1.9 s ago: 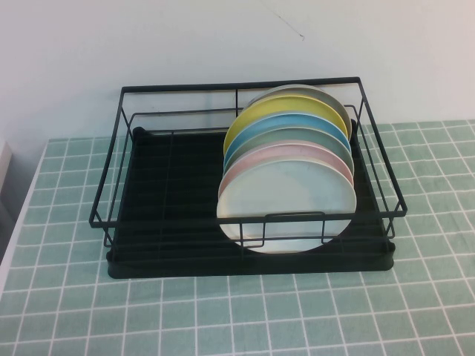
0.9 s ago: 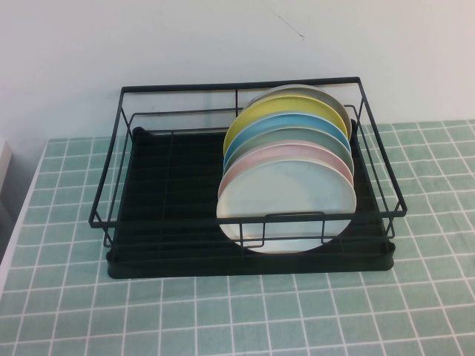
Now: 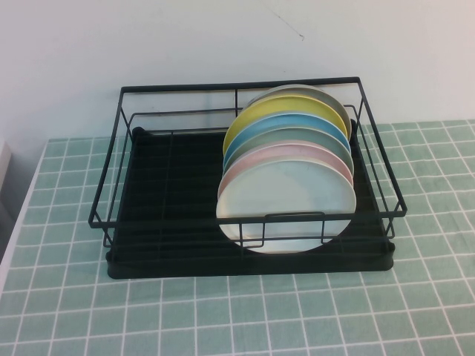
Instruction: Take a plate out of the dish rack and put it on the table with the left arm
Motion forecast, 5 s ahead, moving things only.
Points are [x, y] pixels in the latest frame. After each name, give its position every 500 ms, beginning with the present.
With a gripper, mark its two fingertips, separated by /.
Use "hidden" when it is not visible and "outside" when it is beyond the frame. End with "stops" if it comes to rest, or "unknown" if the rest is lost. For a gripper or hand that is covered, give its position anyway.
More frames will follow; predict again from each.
white plate: [286, 205] [286, 205] [286, 205] [286, 205] [286, 205] [286, 205] [287, 205] [289, 205] [298, 191] [325, 113] [280, 247]
robot's left gripper: outside outside outside [157, 179]/[157, 179] [185, 162]/[196, 171] [238, 170]/[256, 200] [240, 156]/[261, 183] [244, 175]/[266, 200] [250, 180]/[256, 186] [250, 98]/[257, 103] [201, 267]/[208, 270]

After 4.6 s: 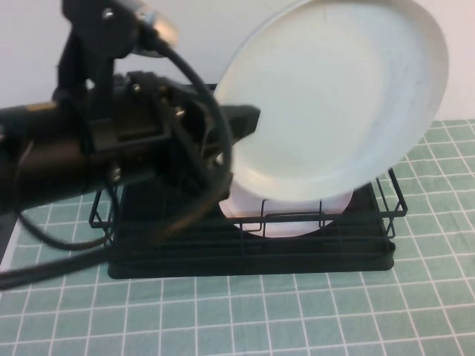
white plate: [331, 97] [267, 285] [299, 297] [308, 305] [291, 310] [288, 318] [287, 321] stops
robot's left gripper: [246, 113]/[253, 119] [202, 287]/[209, 290] [251, 314]/[257, 312] [260, 341]/[265, 338] [247, 335]/[253, 331] [212, 318]/[243, 302] [108, 257]/[117, 257] [1, 245]/[1, 246] [32, 315]/[32, 315] outside outside

